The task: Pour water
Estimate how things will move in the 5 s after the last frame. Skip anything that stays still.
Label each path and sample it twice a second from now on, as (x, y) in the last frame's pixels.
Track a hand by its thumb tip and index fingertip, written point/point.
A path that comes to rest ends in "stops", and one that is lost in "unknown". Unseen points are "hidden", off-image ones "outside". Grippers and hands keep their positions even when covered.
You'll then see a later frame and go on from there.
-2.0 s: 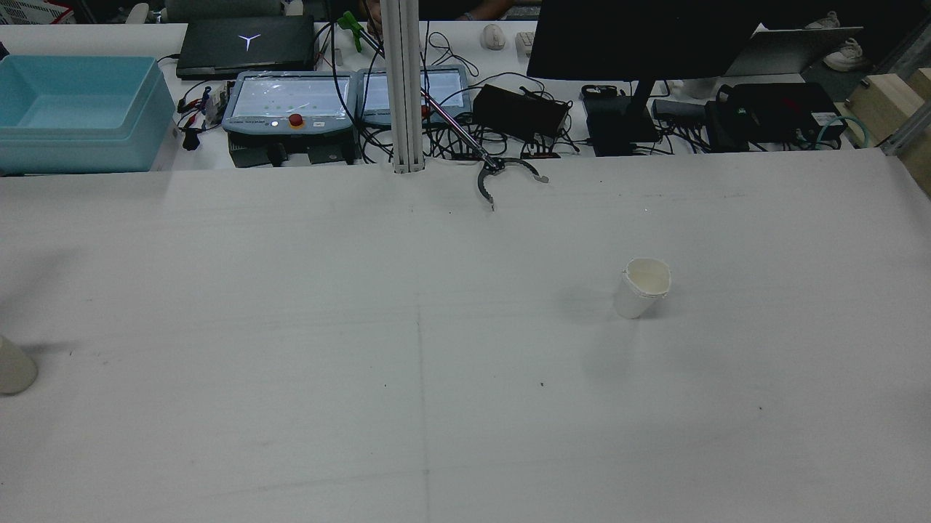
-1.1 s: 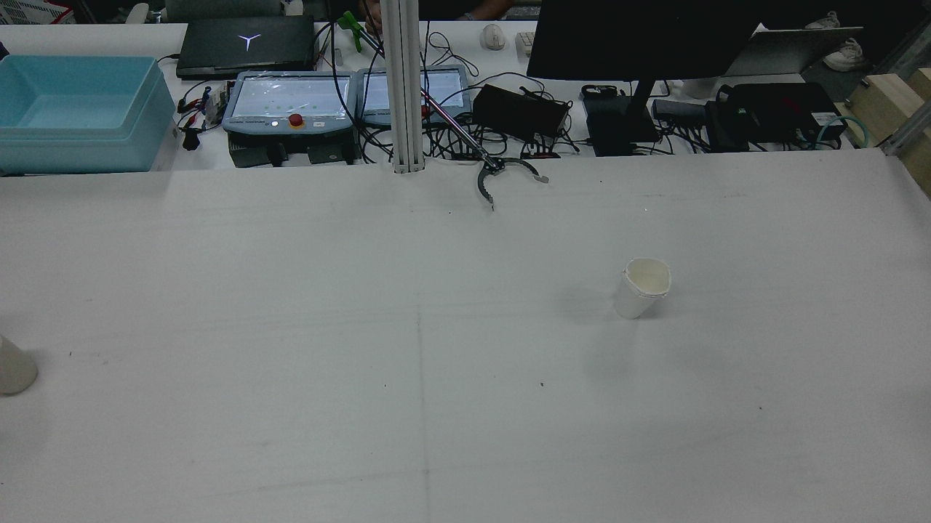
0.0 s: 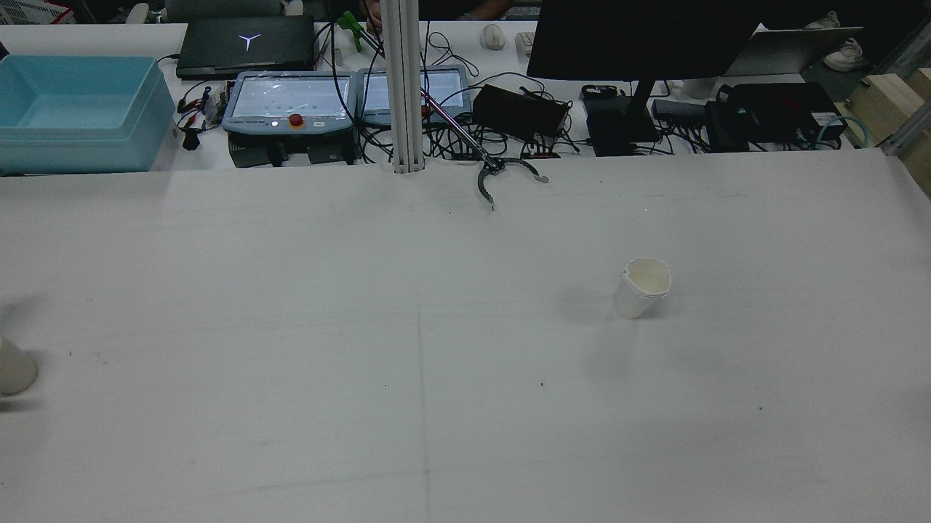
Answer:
beige cup: (4, 365) (4, 365) (5, 365) (12, 365) (12, 365) (12, 363) (10, 361) (6, 360) (3, 349) (2, 333) (5, 319)
left robot hand: outside outside (4, 393)/(1, 279) (15, 401)/(10, 278) (12, 393)/(22, 298) (12, 388)/(30, 330) (12, 384)/(23, 335) (9, 381)/(13, 339) (4, 366)/(7, 325) (1, 348)/(5, 307) (4, 335)/(9, 291)

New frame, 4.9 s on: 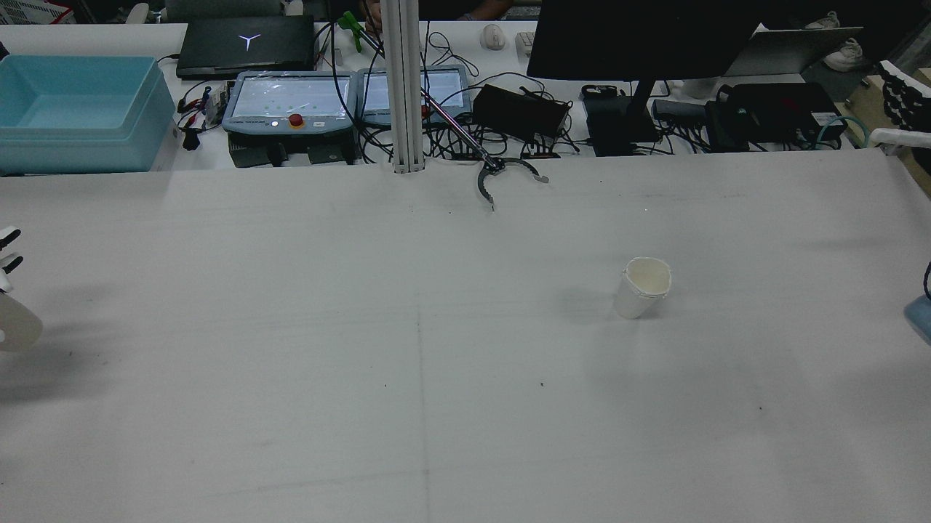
right robot hand: (870, 137)/(880, 62) (804, 157)/(817, 75) (717, 199)/(706, 133) (740, 217)/(708, 156) (691, 256)/(693, 188) (674, 288)/(684, 213) (684, 288)/(702, 210) (684, 290)/(713, 214) (685, 293)/(724, 218) (685, 295)/(735, 222) (661, 292)/(712, 221)

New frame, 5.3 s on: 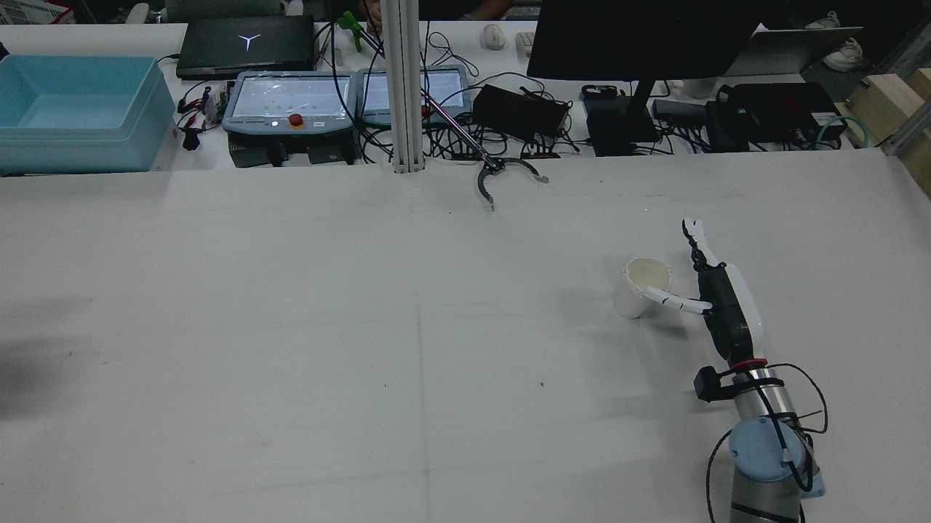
beige cup: hidden hidden hidden hidden hidden hidden hidden hidden (83, 294) (210, 297) (332, 299)
white paper cup: (642, 288) (643, 285) (643, 286) (641, 285) (642, 287) (652, 295) (673, 286) (693, 254) (709, 222) (707, 213) (704, 205)
left robot hand: outside outside outside outside outside outside outside outside (97, 321)/(116, 274) (226, 328)/(244, 282) (349, 334)/(367, 289)
right robot hand: (644, 291)/(697, 219) (637, 291)/(686, 227) (632, 301)/(680, 234) (623, 306)/(662, 237) (617, 309)/(648, 240) (623, 308)/(651, 239) (639, 307)/(667, 227) (654, 277)/(685, 195) (665, 247)/(700, 164) (660, 241)/(695, 153) (655, 235)/(689, 142)

